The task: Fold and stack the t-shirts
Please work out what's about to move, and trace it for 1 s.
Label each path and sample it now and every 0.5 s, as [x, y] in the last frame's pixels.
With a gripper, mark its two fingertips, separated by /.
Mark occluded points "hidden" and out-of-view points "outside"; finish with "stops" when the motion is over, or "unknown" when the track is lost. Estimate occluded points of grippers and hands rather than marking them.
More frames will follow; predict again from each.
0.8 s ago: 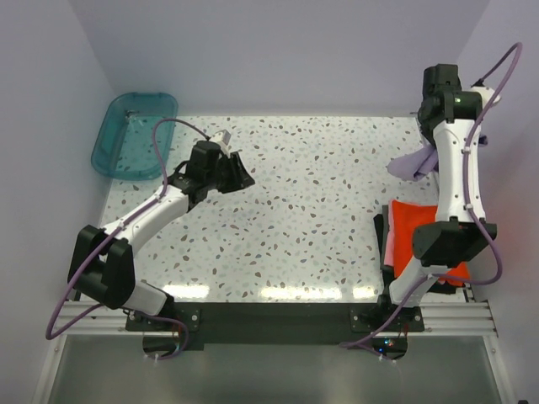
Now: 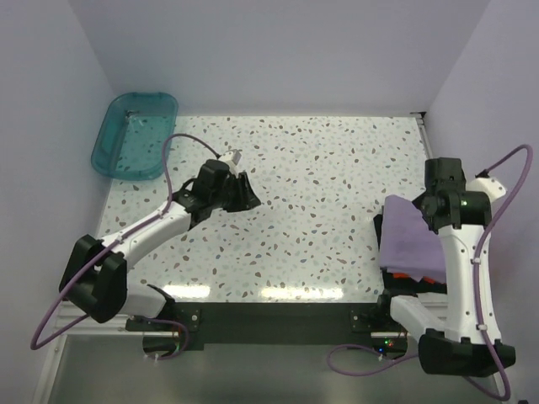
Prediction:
robot's left gripper: [250, 203]/[259, 202] [247, 201]/[258, 200] [240, 194]/[251, 193]
robot's right gripper: [430, 210]/[455, 238] [415, 212]/[444, 237] [353, 191]/[382, 205]

